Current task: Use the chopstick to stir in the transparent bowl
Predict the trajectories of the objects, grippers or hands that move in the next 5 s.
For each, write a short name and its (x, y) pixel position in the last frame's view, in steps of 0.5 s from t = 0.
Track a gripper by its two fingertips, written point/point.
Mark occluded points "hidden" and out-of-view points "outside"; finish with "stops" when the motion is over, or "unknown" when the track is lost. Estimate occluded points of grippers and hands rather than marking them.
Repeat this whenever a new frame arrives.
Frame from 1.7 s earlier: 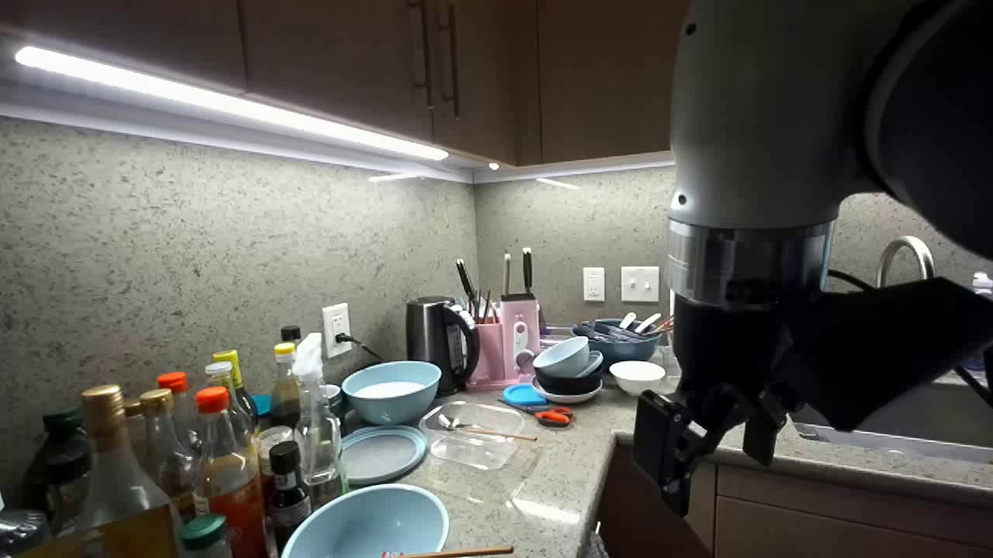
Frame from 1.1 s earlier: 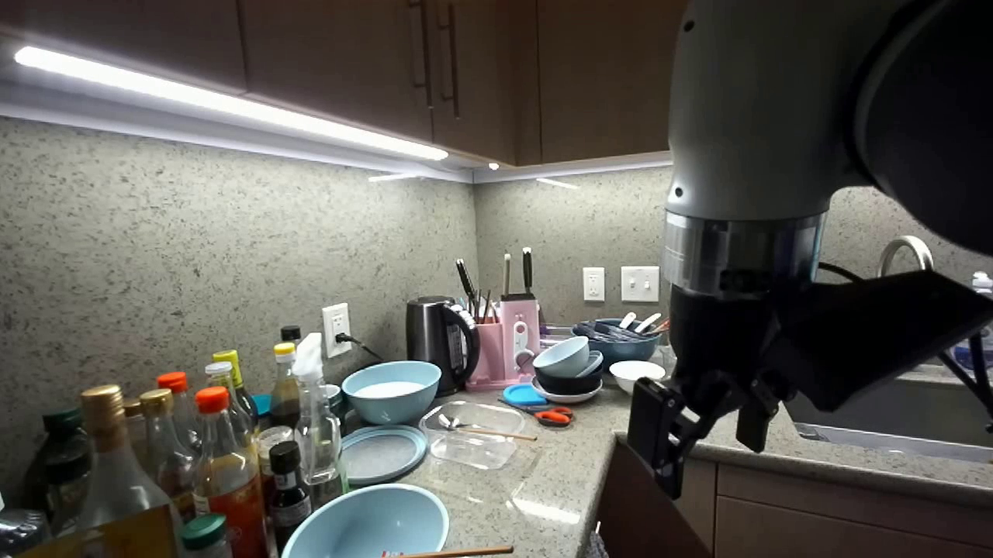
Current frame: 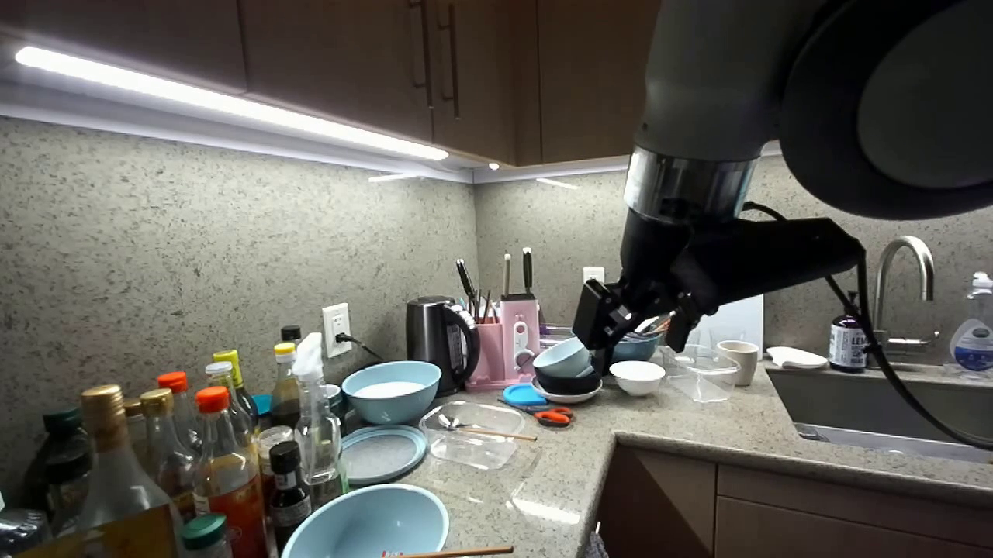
gripper: (672, 348)/(603, 368) (638, 357)/(580, 379) (601, 364)/(553, 389) (595, 368)/(548, 391) (575, 390)/(531, 414) (552, 398)/(515, 426) (548, 399)/(514, 429) (538, 425)/(511, 458) (529, 434)/(513, 457) (522, 440)/(517, 446) (521, 433)/(513, 443)

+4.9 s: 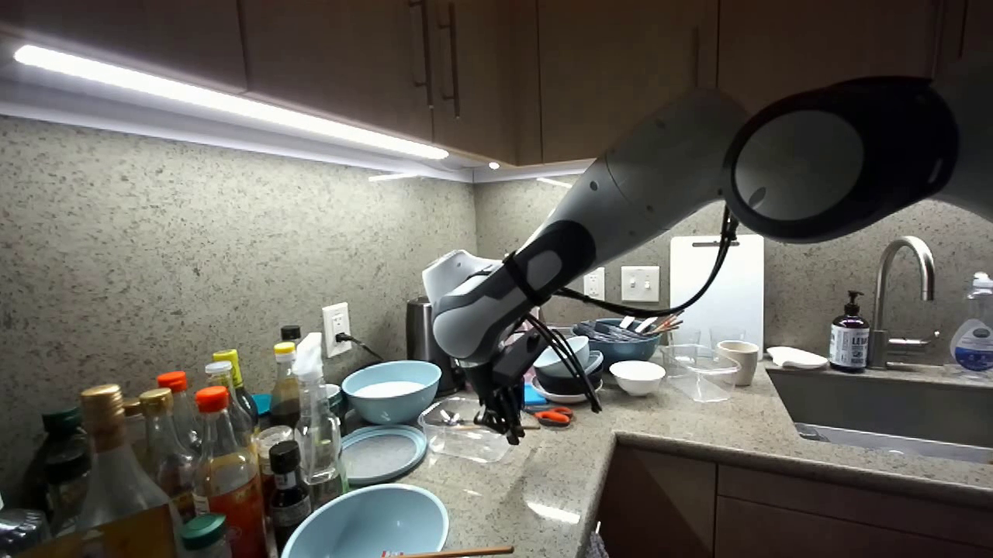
gripper: (520, 436)/(516, 442) (523, 422)/(507, 445) (533, 414)/(509, 449) (531, 421)/(501, 452) (533, 410)/(500, 435) (539, 415)/(503, 435) (542, 428)/(509, 448) (535, 440)/(521, 449) (529, 445)/(526, 447) (532, 438)/(529, 440) (541, 424)/(537, 426)

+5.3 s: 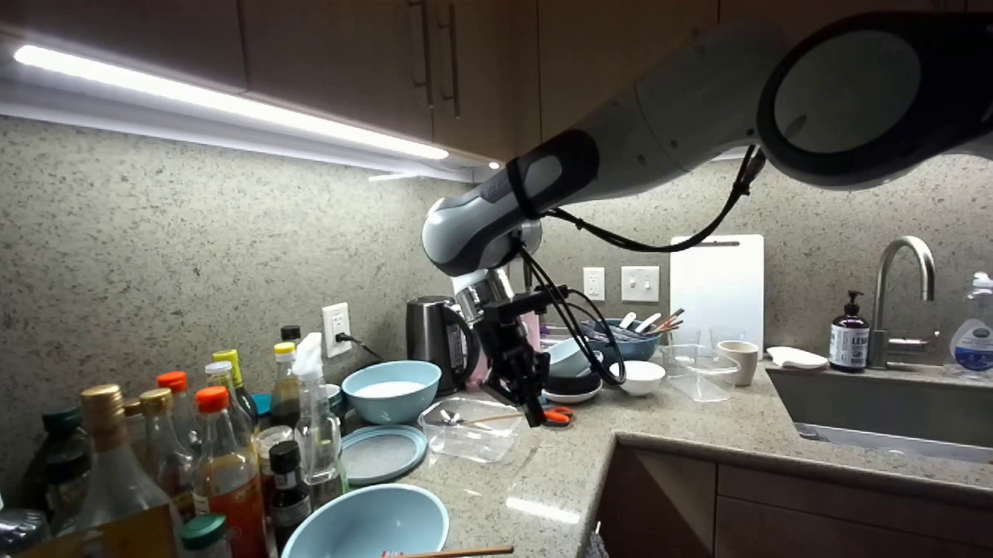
wooden chopstick: (487, 420) (498, 419) (520, 420) (509, 417) (498, 414) (488, 411) (497, 418) (498, 418) (506, 416) stops
gripper: (542, 423)/(539, 425) (551, 414)/(548, 416) (560, 412)/(557, 415) (561, 401)/(557, 404) (553, 397)/(550, 399) (537, 407)/(535, 410) (537, 414)/(535, 417) (547, 405)/(544, 408) (552, 403)/(549, 406) stops

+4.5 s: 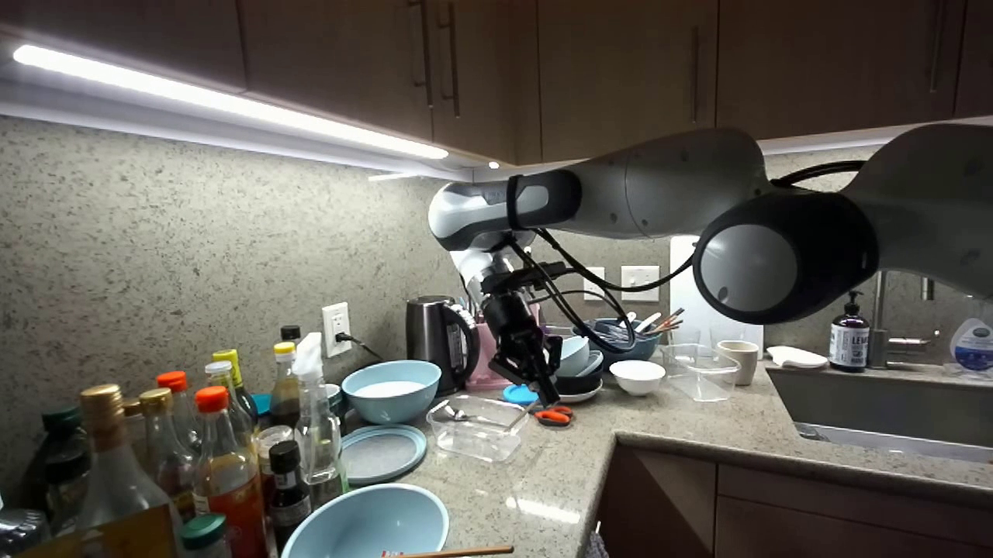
wooden chopstick: (515, 417) (508, 415) (500, 413) (494, 410) (495, 404) (496, 397) (516, 413) (518, 425) (496, 430) (480, 424) (486, 415)
gripper: (556, 403)/(552, 405) (557, 398)/(553, 399) (550, 404)/(546, 406) (542, 396)/(540, 399) (525, 391)/(524, 394) (548, 381)/(546, 385) (576, 398)/(575, 401) (566, 406)/(564, 409) (546, 416)/(543, 418) (528, 417)/(526, 420) (535, 408)/(533, 411)

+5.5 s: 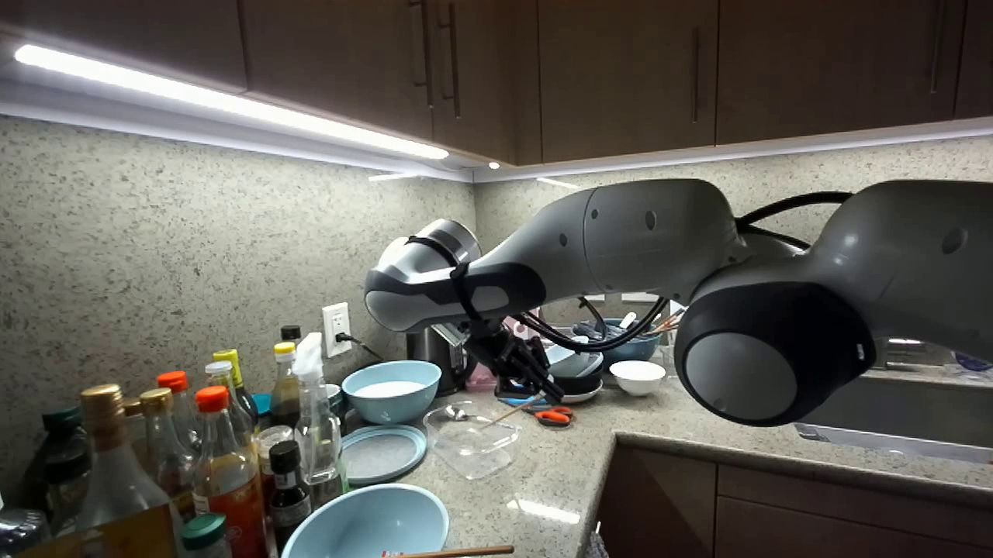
wooden chopstick: (511, 412) (507, 426) (478, 423) (482, 415) (492, 412) (507, 419) (487, 423) (470, 426) (485, 425) (498, 424) (477, 430)
gripper: (562, 397)/(560, 401) (554, 411)/(551, 414) (522, 415)/(519, 419) (519, 414)/(516, 417) (539, 404)/(536, 407) (554, 413)/(551, 416) (532, 429)/(528, 431) (509, 428)/(505, 430) (522, 413)/(519, 416) (539, 420)/(535, 423) (519, 430)/(515, 432)

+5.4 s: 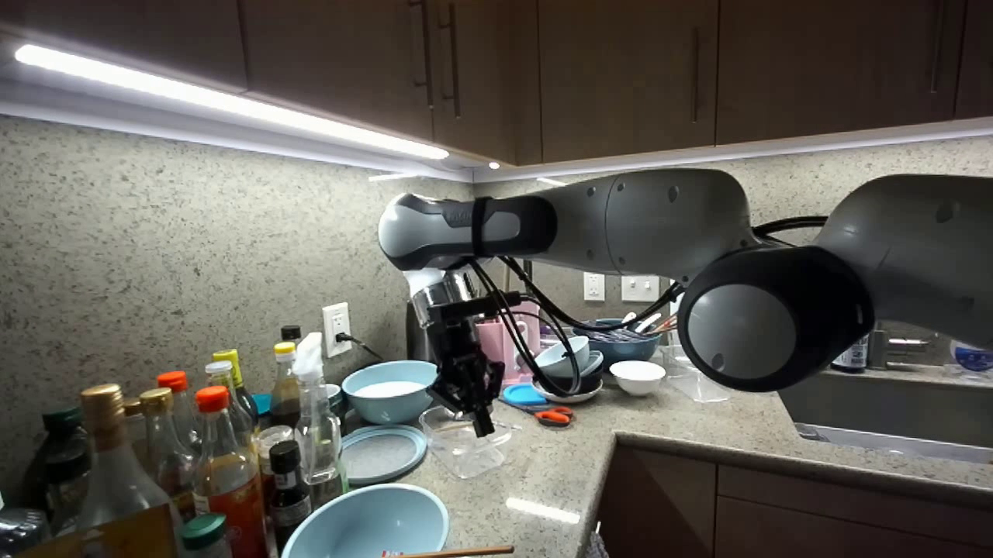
wooden chopstick: (459, 436) (464, 422) (491, 418) (496, 428) (487, 433) (480, 428) (474, 422) (470, 416) (489, 420) (481, 430) (467, 437)
gripper: (491, 434)/(486, 435) (497, 428)/(493, 430) (533, 418)/(529, 420) (540, 421)/(536, 423) (521, 430)/(517, 432) (494, 437)/(490, 438) (486, 431)/(482, 432) (503, 422)/(499, 424) (523, 422)/(519, 423) (512, 430)/(508, 431) (489, 446)/(484, 447)

